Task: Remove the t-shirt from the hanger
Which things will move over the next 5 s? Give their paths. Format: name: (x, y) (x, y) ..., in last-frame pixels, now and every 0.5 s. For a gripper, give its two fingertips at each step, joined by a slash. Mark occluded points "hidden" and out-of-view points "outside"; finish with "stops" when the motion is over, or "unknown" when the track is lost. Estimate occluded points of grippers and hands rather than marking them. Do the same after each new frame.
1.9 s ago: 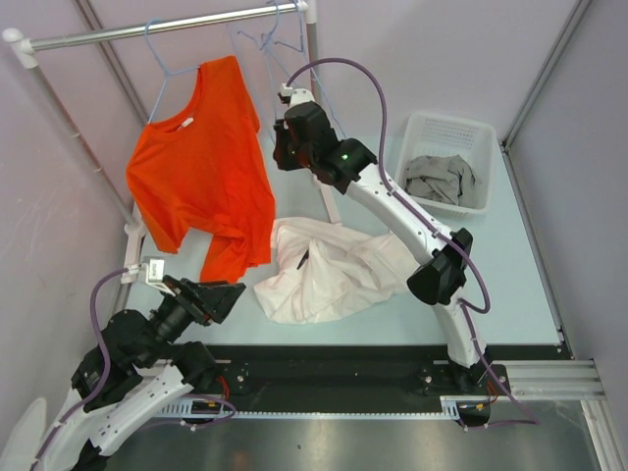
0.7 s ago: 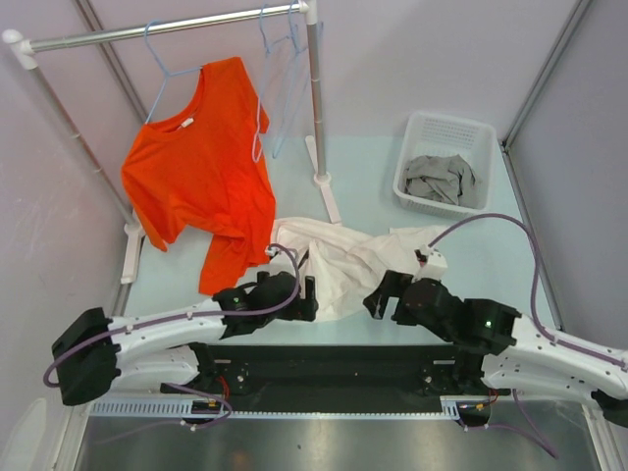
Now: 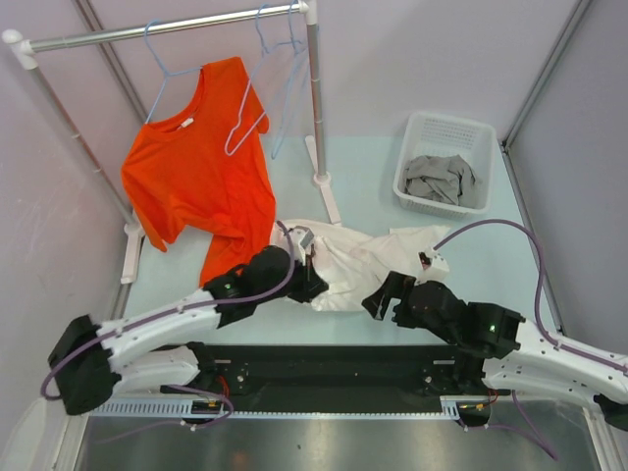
white t-shirt: (351, 264) (341, 279) (341, 290) (342, 290) (342, 290) (344, 293) (379, 183) (452, 91) (445, 163) stops
second blue wire hanger: (256, 85) (263, 86) (269, 86) (270, 86) (274, 86) (273, 86) (272, 86) (277, 86) stops
robot's left gripper: (326, 286)/(326, 286) (336, 274)/(336, 274) (353, 262)/(353, 262) (310, 243)/(335, 253) (270, 282)/(293, 288) (268, 281)/(290, 287) (263, 278)/(287, 285) (255, 265)/(280, 273) (248, 264)/(275, 271) (220, 229)/(256, 232) (152, 146)/(194, 134)
robot's right gripper: (365, 301)/(394, 307) (350, 298)/(377, 294) (351, 284)/(383, 284) (370, 273)/(400, 281) (329, 255)/(362, 254) (334, 275)/(348, 272) (373, 166)/(375, 166) (484, 52)/(487, 53) (436, 142)/(440, 144) (420, 143)/(451, 155) (379, 206)/(416, 211)

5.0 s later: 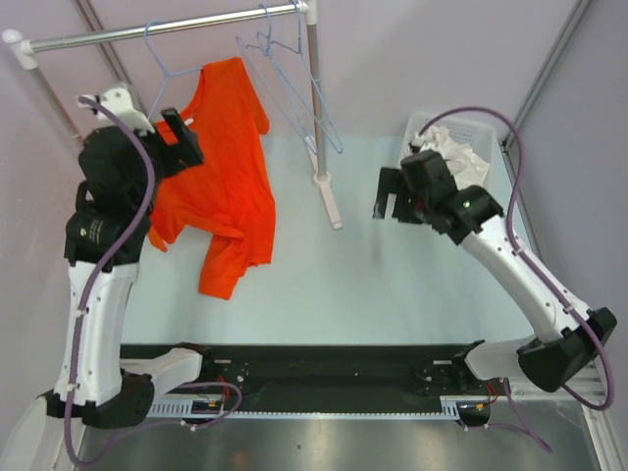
orange t-shirt: (204, 173) (208, 174) (215, 174) (221, 167) (221, 161) (237, 215) (272, 260) (329, 286) (335, 288) (345, 285) (355, 289)
blue wire hanger: (186, 93) (186, 93) (189, 95) (188, 90) (187, 86) (227, 163) (294, 242) (357, 292) (367, 293) (397, 281) (426, 278)
second blue wire hanger: (278, 83) (278, 81) (278, 82) (273, 86) (263, 91) (265, 92) (270, 92) (269, 92) (273, 91) (267, 91) (273, 87)
robot's left gripper: (151, 146)/(194, 134) (101, 126)/(142, 107) (148, 145)/(177, 134) (193, 141)/(193, 141) (176, 130)/(176, 130) (191, 213)/(191, 213) (281, 289)/(281, 289) (325, 323)/(325, 323) (326, 323)/(326, 323) (316, 312)/(324, 321) (310, 310)/(310, 310)
robot's right gripper: (379, 207)/(416, 211) (368, 236)/(406, 236) (369, 247)/(406, 247) (364, 258)/(401, 258) (372, 258)/(409, 258) (365, 261)/(402, 260) (359, 263)/(396, 262) (350, 262)/(388, 259) (363, 263)/(366, 263) (407, 249)/(408, 249) (440, 250)/(441, 250)

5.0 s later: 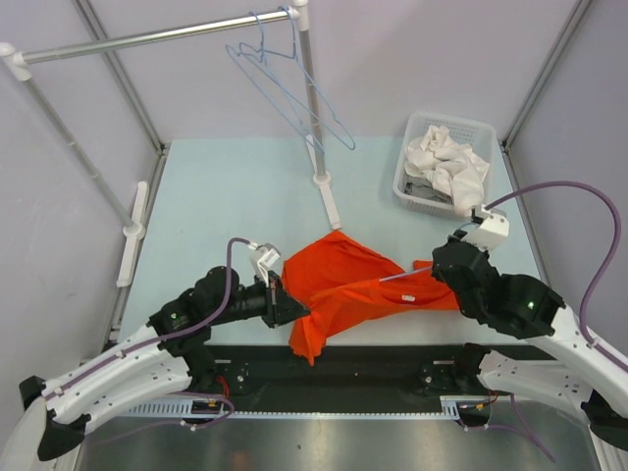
blue wire hanger: (426, 278) (446, 294) (389, 281) (394, 285) (386, 294) (377, 302) (370, 309) (359, 312) (300, 285) (231, 189) (222, 142)
robot's left gripper: (310, 310)/(310, 310) (270, 285)/(270, 285) (306, 270)/(311, 271) (311, 275)/(322, 288) (366, 335)/(372, 351) (386, 353)/(391, 361) (380, 356)/(380, 356) (364, 351)/(364, 351) (312, 330)/(312, 330) (261, 228)/(261, 228) (248, 127)/(248, 127)
robot's right gripper: (440, 250)/(441, 250) (476, 257)/(477, 258) (372, 241)/(373, 241) (400, 235)/(401, 235) (384, 250)/(385, 249) (373, 255)/(374, 255) (375, 262)/(376, 262) (365, 263)/(394, 264) (409, 257)/(442, 264) (401, 259)/(438, 264) (389, 261)/(427, 264)

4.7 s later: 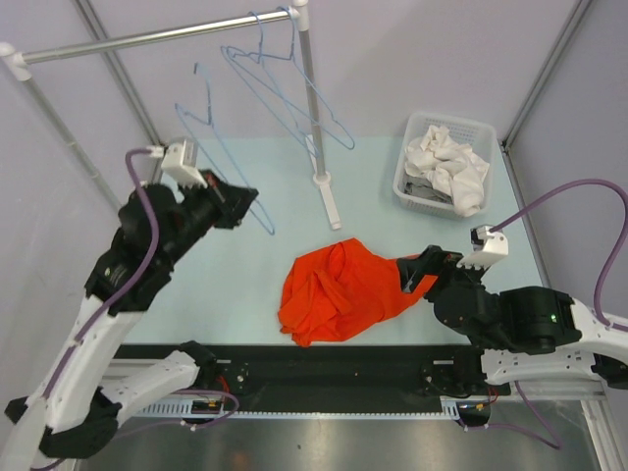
orange t-shirt: (351, 290) (351, 290) (351, 290) (351, 290) (351, 290) (349, 291) (339, 291) (324, 291) (323, 282) (371, 218) (412, 178)
blue wire hanger: (222, 155) (222, 137) (222, 118) (228, 102) (233, 95) (226, 100) (232, 99) (232, 101) (228, 102) stops
robot's left gripper: (257, 191)/(257, 191) (241, 110)/(241, 110) (251, 126)/(251, 126) (235, 152)/(257, 145) (251, 258)/(269, 258) (278, 323)/(294, 320) (303, 316)/(316, 314) (301, 320)/(314, 318) (296, 318)/(314, 316) (292, 311)/(309, 311) (292, 304)/(310, 306)
robot's right gripper: (399, 259)/(436, 263) (386, 261)/(425, 263) (375, 262)/(414, 263) (367, 258)/(406, 261) (371, 252)/(405, 262) (385, 271)/(412, 288) (355, 278)/(380, 289) (316, 293)/(344, 295) (331, 291)/(331, 291) (403, 175)/(404, 175) (469, 86)/(470, 87)

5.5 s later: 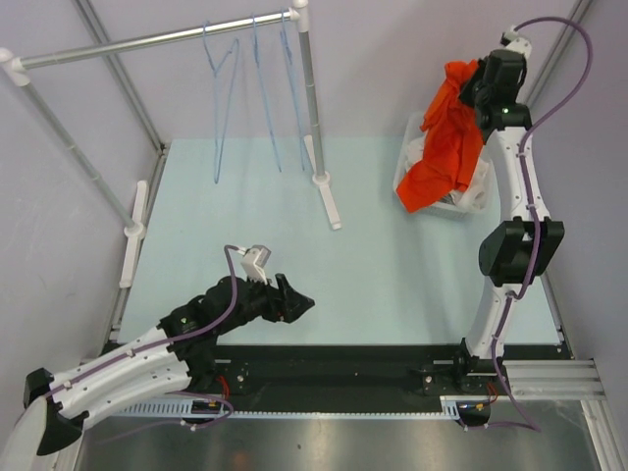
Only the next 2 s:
orange t-shirt: (447, 145) (430, 172) stops
robot's left gripper: (293, 297)/(313, 301) (296, 300)/(314, 304) (297, 303)/(314, 307) (314, 314)/(329, 318) (306, 323)/(311, 328)
robot's right gripper: (464, 90)/(465, 90) (422, 163)/(433, 167) (429, 132)/(464, 142) (350, 240)/(384, 241) (379, 292)/(397, 296)

